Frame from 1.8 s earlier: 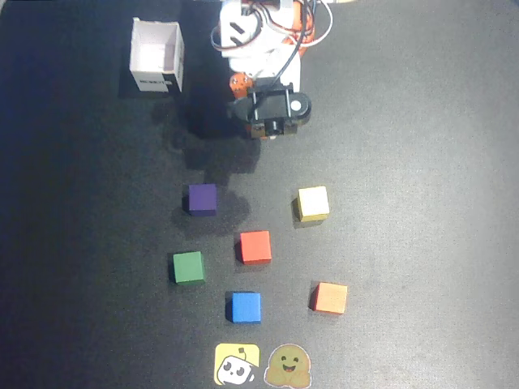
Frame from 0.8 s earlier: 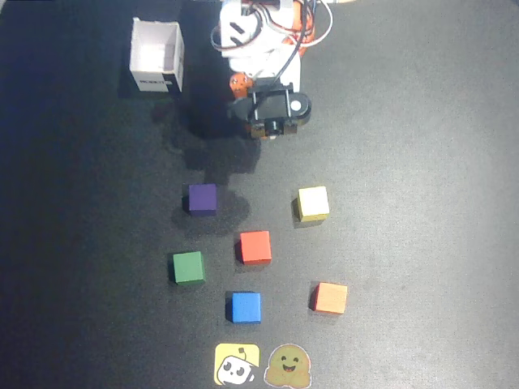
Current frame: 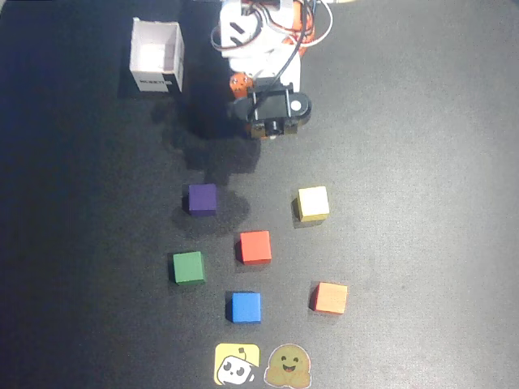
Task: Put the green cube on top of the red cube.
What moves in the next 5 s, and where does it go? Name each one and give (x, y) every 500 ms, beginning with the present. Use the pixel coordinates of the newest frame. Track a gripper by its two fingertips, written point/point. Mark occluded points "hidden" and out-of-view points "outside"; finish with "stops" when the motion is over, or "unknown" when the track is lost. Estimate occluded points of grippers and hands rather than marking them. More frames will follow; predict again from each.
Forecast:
gripper: (267, 133)/(266, 133) (267, 133)/(266, 133) (267, 133)/(266, 133) (267, 133)/(266, 133) (267, 133)/(266, 133) (267, 133)/(266, 133) (267, 133)/(266, 133) (267, 136)/(253, 136) (262, 165)/(247, 164) (239, 220)/(222, 216) (213, 249)/(195, 247)

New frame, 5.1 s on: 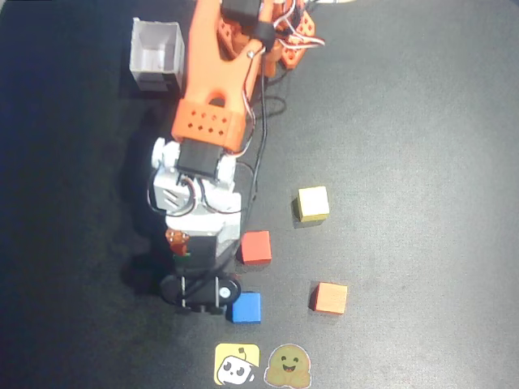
gripper: (212, 251)/(194, 250) (210, 253)/(192, 254) (207, 255)/(183, 257) (205, 255)/(180, 256) (203, 258)/(179, 259) (206, 262)/(181, 261) (205, 265)/(188, 264) (210, 261)/(194, 260) (239, 250)/(221, 248) (267, 239)/(250, 237) (269, 237)/(253, 236)

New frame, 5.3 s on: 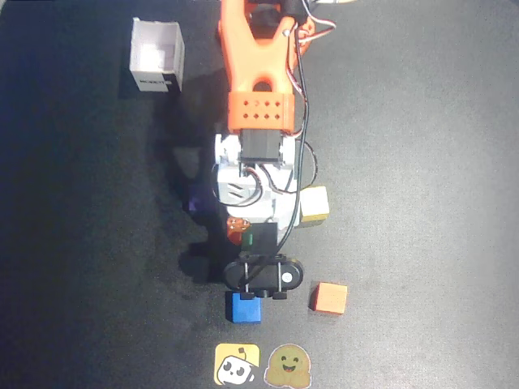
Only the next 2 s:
gripper: (269, 239)/(250, 238) (269, 240)/(247, 239) (269, 238)/(245, 237) (270, 172)/(267, 172) (268, 147)/(265, 147)

